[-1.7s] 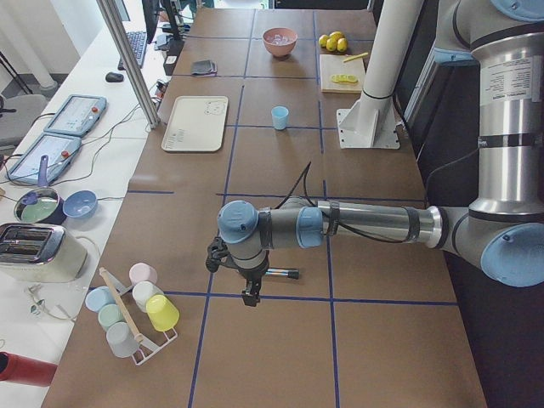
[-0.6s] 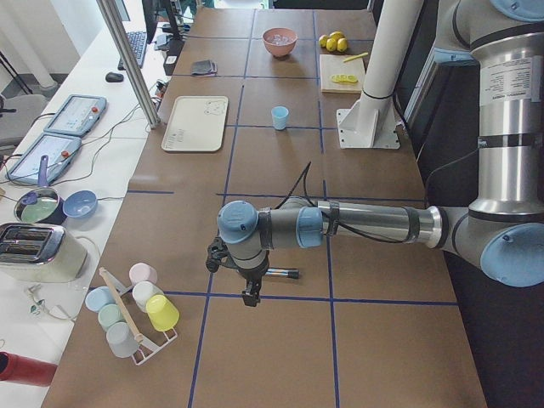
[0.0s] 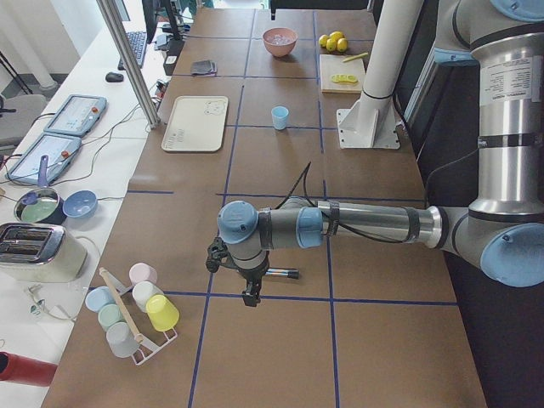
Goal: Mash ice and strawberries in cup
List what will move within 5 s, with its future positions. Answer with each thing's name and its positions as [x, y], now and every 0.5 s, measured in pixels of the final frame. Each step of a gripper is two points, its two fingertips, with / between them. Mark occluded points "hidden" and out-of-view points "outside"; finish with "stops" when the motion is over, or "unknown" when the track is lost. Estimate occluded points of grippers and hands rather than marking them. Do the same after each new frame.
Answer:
robot's right gripper: [273, 20]/[273, 13] [274, 33]/[275, 26] [274, 40]/[275, 32] [276, 42]/[276, 36] [276, 43]/[277, 37] [277, 44]/[278, 38] [278, 44]/[278, 39] [278, 43]/[278, 41] [273, 40]/[273, 39] [266, 47]/[266, 45] [270, 76]/[270, 74]

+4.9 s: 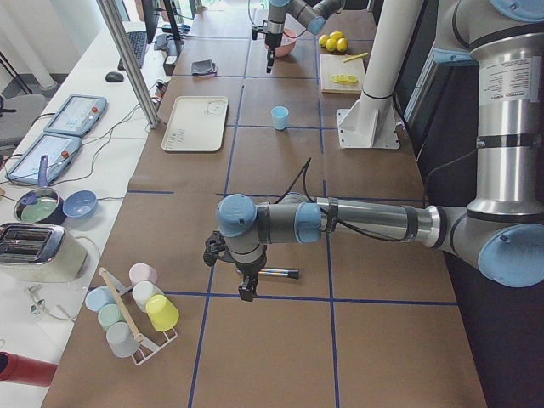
robot's right gripper: [268, 72]/[268, 70] [279, 97]/[279, 95] [281, 110]/[282, 107] [281, 114]/[282, 105] [273, 108]/[276, 96] [262, 76]/[263, 65] [267, 42]/[265, 32] [278, 34]/[274, 26] [279, 37]/[276, 30] [279, 38]/[277, 32] [279, 39]/[278, 35]

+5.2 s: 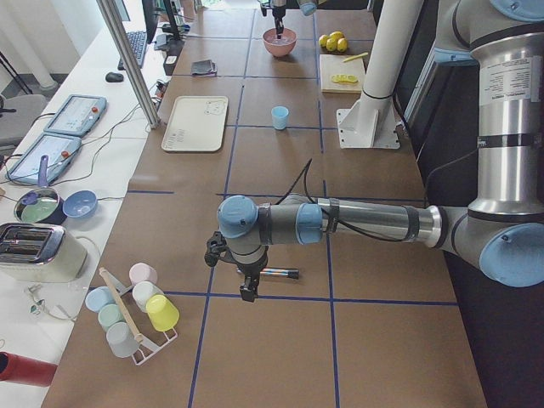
robot's right gripper: [279, 39]/[278, 36] [275, 37]/[274, 35] [262, 33]/[261, 31] [261, 57]/[261, 55] [268, 85]/[269, 82] [272, 102]/[273, 100] [277, 110]/[278, 107] [280, 114]/[283, 104] [279, 112]/[282, 101] [269, 88]/[271, 79] [267, 49]/[267, 40]

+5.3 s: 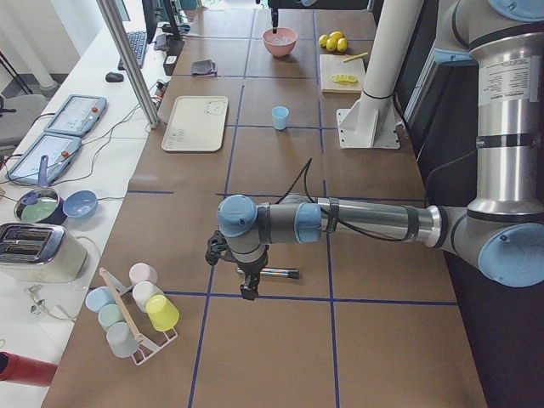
robot's right gripper: [274, 34]/[273, 26] [279, 34]/[280, 27] [279, 37]/[280, 31] [284, 41]/[284, 36] [286, 42]/[286, 36] [285, 41]/[285, 39] [276, 40]/[275, 38] [270, 57]/[269, 55] [274, 83]/[274, 80] [280, 104]/[280, 101] [285, 110]/[285, 106]

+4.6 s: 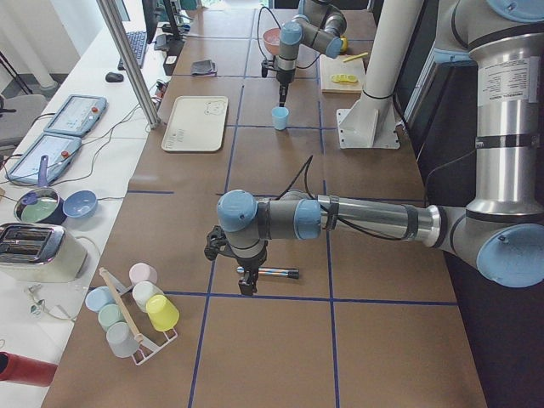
robot's left gripper: [254, 290]/[263, 261] [254, 291]/[263, 261] [253, 290]/[263, 261] [245, 283]/[256, 255] [229, 272]/[243, 245] [226, 266]/[239, 240] [229, 249]/[242, 223] [250, 234]/[260, 212] [271, 237]/[279, 216] [281, 238]/[287, 218] [285, 239]/[291, 219]
robot's right gripper: [282, 107]/[282, 103] [285, 112]/[286, 105] [277, 107]/[278, 95] [247, 69]/[248, 59] [243, 29]/[240, 21] [265, 6]/outside [278, 2]/outside stops

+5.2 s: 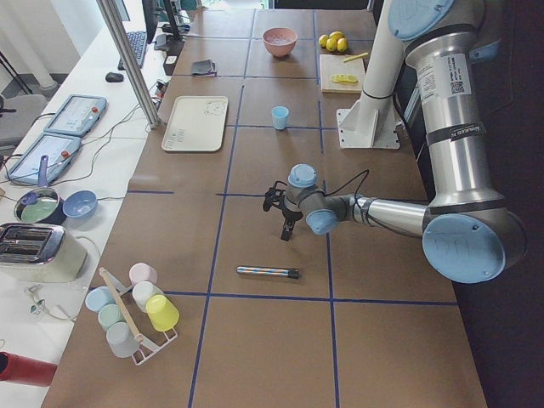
small red strawberry: [288, 232] [288, 232] [285, 217] [282, 196] [282, 163] [282, 129] [282, 99] [283, 100] [280, 113] stops
robot's left gripper: [285, 239]/[291, 219] [286, 237]/[290, 223] [285, 227]/[287, 220] [279, 197]/[281, 191] [280, 142]/[281, 137] [281, 109]/[281, 104] [283, 100]/[282, 96] [283, 99]/[282, 94] [285, 102]/[283, 89] [275, 126]/[278, 112] [249, 182]/[258, 165]

